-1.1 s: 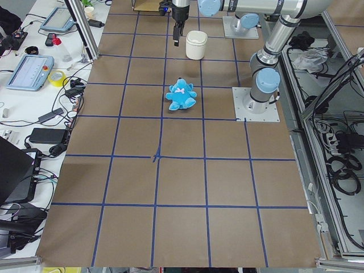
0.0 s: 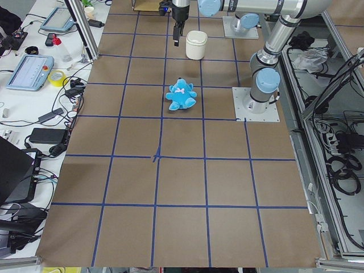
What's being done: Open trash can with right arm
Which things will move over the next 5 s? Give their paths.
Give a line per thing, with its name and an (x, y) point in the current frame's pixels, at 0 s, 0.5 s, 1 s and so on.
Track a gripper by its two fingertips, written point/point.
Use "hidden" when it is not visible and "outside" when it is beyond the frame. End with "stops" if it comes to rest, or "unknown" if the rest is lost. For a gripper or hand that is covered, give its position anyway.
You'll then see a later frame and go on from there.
right gripper: outside outside outside outside outside outside outside outside (192, 11)/(193, 11) (195, 23)/(196, 23) (197, 29)/(198, 29)

